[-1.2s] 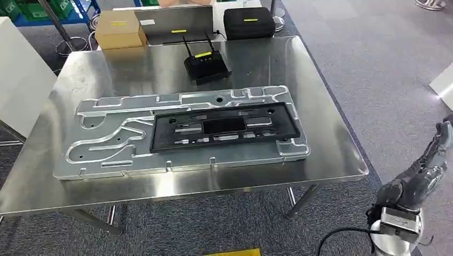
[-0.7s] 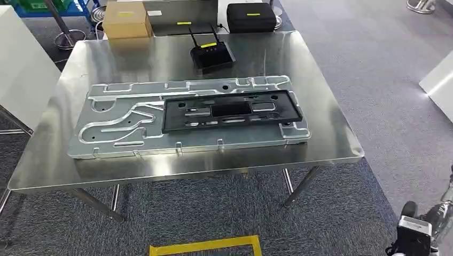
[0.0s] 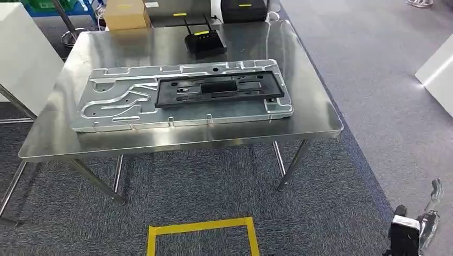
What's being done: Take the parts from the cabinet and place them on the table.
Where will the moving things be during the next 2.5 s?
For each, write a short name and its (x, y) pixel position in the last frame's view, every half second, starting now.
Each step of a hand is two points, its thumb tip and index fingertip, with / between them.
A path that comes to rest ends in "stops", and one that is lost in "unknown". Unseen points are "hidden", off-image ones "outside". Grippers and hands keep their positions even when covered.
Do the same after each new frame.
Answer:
right robot hand: (401, 207)/(437, 180) (382, 253)/(414, 236) outside outside outside outside

